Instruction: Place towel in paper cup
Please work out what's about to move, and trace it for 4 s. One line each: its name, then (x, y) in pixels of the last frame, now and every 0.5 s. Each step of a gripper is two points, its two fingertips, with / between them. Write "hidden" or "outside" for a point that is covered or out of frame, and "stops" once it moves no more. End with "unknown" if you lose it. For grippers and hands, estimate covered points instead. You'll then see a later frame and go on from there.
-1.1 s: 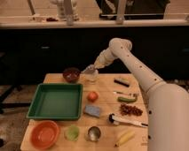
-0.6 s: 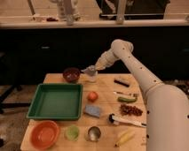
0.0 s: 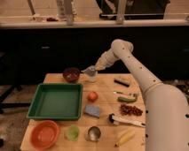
robot gripper: (95, 68)/(96, 70) (95, 68)/(96, 70) (95, 68)/(96, 70) (95, 68)/(96, 70) (95, 68)/(96, 70) (95, 67)/(96, 71) (95, 64)/(97, 73) (95, 60)/(98, 76) (95, 59)/(98, 76)

